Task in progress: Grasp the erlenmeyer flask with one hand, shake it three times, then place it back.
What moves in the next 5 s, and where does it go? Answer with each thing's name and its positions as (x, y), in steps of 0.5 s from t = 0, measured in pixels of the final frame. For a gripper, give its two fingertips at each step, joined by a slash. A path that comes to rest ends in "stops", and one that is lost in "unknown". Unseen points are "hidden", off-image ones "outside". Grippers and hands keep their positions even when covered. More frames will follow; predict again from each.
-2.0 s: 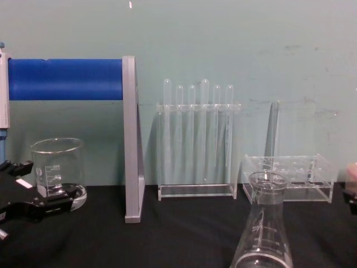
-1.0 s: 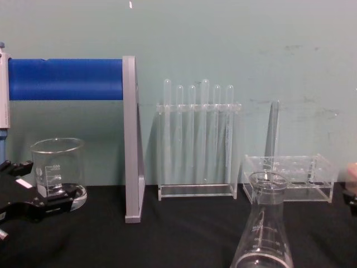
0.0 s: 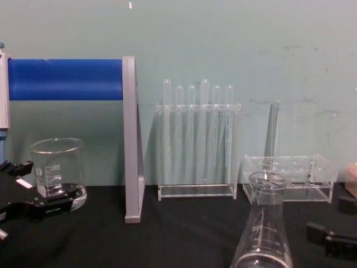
glass erlenmeyer flask: (264, 233) (264, 233) (264, 233) (264, 233) (264, 233) (265, 233) (270, 223) (279, 196) (284, 178) (281, 181) (272, 189)
robot's right gripper: (308, 228)/(340, 201) (269, 221)/(302, 192) (242, 208)/(277, 183) (235, 203)/(271, 181) (236, 202)/(270, 182) (244, 197)/(262, 186) (248, 189)/(264, 179) (262, 135)/(280, 127) (266, 125)/(283, 118) (265, 127)/(283, 120) (258, 133)/(276, 126)

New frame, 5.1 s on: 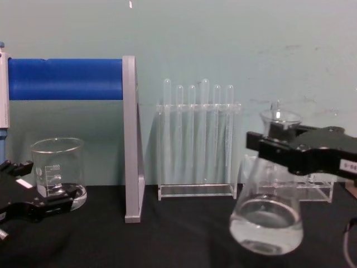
glass erlenmeyer flask: (271, 190) (227, 209) (237, 202) (260, 190) (298, 175) (311, 173) (286, 182) (252, 198) (228, 209) (233, 204) (266, 183)
robot's right gripper: (250, 136)/(268, 128) (197, 158)/(215, 145) (189, 163)/(208, 150) (233, 140)/(251, 131) (281, 128)/(299, 121) (296, 127)/(315, 121) (269, 132)/(287, 126) (227, 144)/(245, 135) (199, 157)/(218, 145) (199, 154)/(218, 142) (245, 129)/(263, 121)

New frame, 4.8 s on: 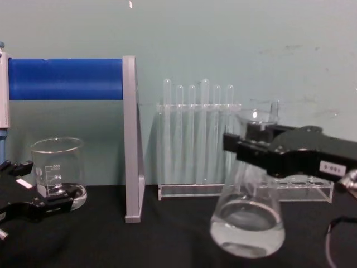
glass erlenmeyer flask: (251, 190) (287, 172) (311, 163) (296, 172) (267, 188) (243, 202) (241, 203) (275, 183) (308, 164) (323, 159) (310, 164)
robot's right gripper: (223, 139)/(241, 130) (270, 121)/(288, 114) (298, 117)/(316, 111) (285, 122)/(303, 116) (230, 142)/(248, 133) (202, 157)/(221, 145) (209, 152)/(227, 141) (250, 129)/(269, 122) (288, 118)/(307, 112) (309, 113)/(327, 108) (295, 117)/(314, 112)

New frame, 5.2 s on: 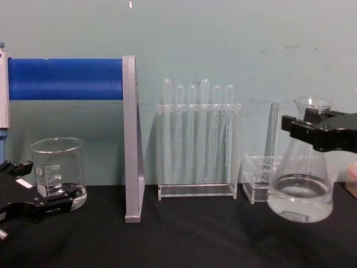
glass erlenmeyer flask: (304, 166) (283, 176) (275, 183) (274, 189) (270, 204) (264, 219) (260, 228) (259, 231) stops
robot's right gripper: (287, 119)/(305, 113) (260, 126)/(278, 120) (253, 130)/(271, 123) (254, 137)/(271, 130) (250, 152)/(267, 144) (242, 175)/(259, 165) (238, 189)/(255, 178) (237, 194)/(254, 184) (236, 198)/(253, 187) (236, 198)/(254, 188) (229, 203)/(260, 184)

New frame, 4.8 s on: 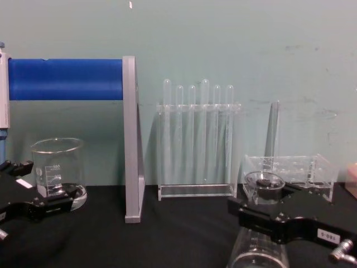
robot's right gripper: (233, 200)/(256, 186) (226, 205)/(264, 182) (232, 207)/(269, 183) (272, 231)/(304, 201) (318, 214)/(353, 189) (319, 181)/outside (308, 183)/(349, 158) stops

